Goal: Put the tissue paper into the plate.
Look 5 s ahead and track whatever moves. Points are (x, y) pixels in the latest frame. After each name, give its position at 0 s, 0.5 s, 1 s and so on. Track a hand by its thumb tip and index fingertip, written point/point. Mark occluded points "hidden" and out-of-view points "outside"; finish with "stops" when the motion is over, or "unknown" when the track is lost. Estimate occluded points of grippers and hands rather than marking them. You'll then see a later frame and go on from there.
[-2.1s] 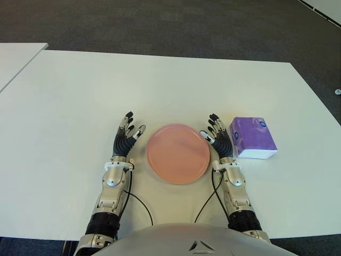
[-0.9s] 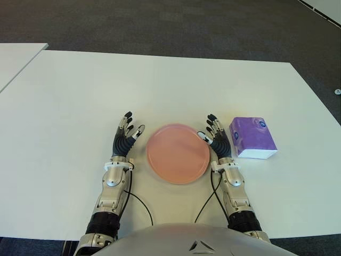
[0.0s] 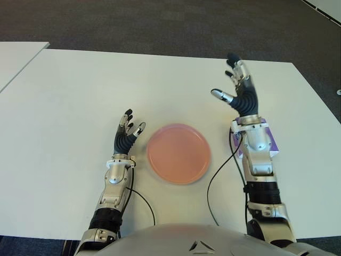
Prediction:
right robot hand: (212, 91)/(230, 54) (220, 87)/(232, 43) (228, 83)/(234, 33) (231, 102)/(227, 60) (234, 119)/(231, 89) (237, 125)/(233, 96) (235, 130)/(231, 102) (236, 130)/(231, 103) (243, 130)/(237, 103) (256, 132)/(251, 102) (254, 136)/(251, 107)

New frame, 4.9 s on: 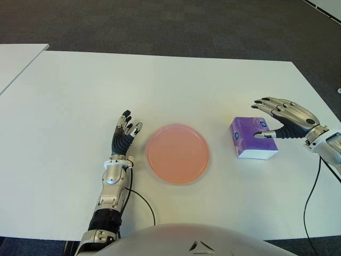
right robot hand: (254, 135)/(251, 106) (254, 140)/(251, 111) (252, 144)/(249, 116) (249, 145)/(246, 117) (247, 148)/(242, 120) (245, 149)/(240, 121) (244, 151)/(238, 122) (243, 153)/(237, 124) (242, 154)/(237, 125) (243, 153)/(240, 124) (243, 148)/(244, 121)

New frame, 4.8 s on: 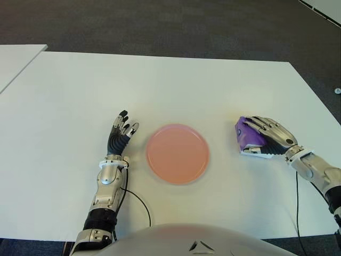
purple tissue pack: (257, 137) (258, 134) (253, 129) (250, 125) (248, 125) stops
left robot hand: (138, 124)/(126, 111) (136, 124)/(124, 111) (135, 124)/(122, 111) (133, 124)/(121, 112) (132, 125)/(120, 113) stops
right robot hand: (244, 150)/(243, 122) (241, 145)/(245, 118) (235, 139)/(242, 113) (230, 134)/(239, 109) (228, 135)/(238, 110) (227, 139)/(235, 112) stops

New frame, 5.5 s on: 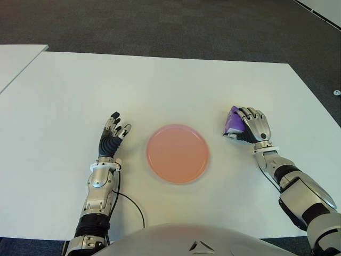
purple tissue pack: (244, 125) (244, 125) (243, 125) (241, 124) (232, 113) (227, 82) (216, 68) (194, 87) (185, 114) (182, 127) (184, 132)
right robot hand: (224, 135)/(235, 111) (223, 135)/(235, 112) (223, 135)/(234, 112) (222, 134)/(233, 111) (213, 120)/(225, 99) (206, 94)/(224, 66) (195, 85)/(213, 50) (178, 106)/(189, 70) (174, 132)/(175, 99) (173, 145)/(168, 114) (175, 149)/(169, 120)

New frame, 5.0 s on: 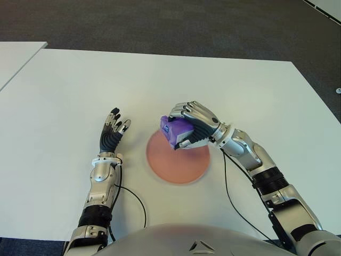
purple tissue pack: (184, 131) (182, 137) (177, 145) (174, 153) stops
right robot hand: (175, 148)/(169, 119) (173, 154)/(166, 126) (171, 163)/(161, 134) (172, 173)/(152, 140) (172, 177)/(146, 140) (169, 173)/(150, 136) (174, 151)/(159, 111) (182, 128)/(171, 87) (204, 103)/(204, 64) (214, 93)/(225, 58) (209, 105)/(224, 81)

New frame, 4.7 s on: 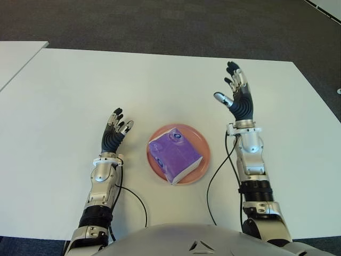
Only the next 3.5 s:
purple tissue pack: (175, 156) (175, 156) (176, 156) (177, 156) (182, 155) (190, 153) (195, 153) (195, 153)
pink plate: (178, 154) (178, 154) (179, 154) (180, 154) (185, 154) (194, 154) (199, 154) (200, 154)
right robot hand: (215, 94)/(230, 62) (204, 114)/(218, 97) (204, 116)/(217, 100) (204, 118)/(216, 104) (208, 121)/(219, 108) (214, 126)/(226, 112) (220, 128)/(229, 114) (223, 128)/(231, 114)

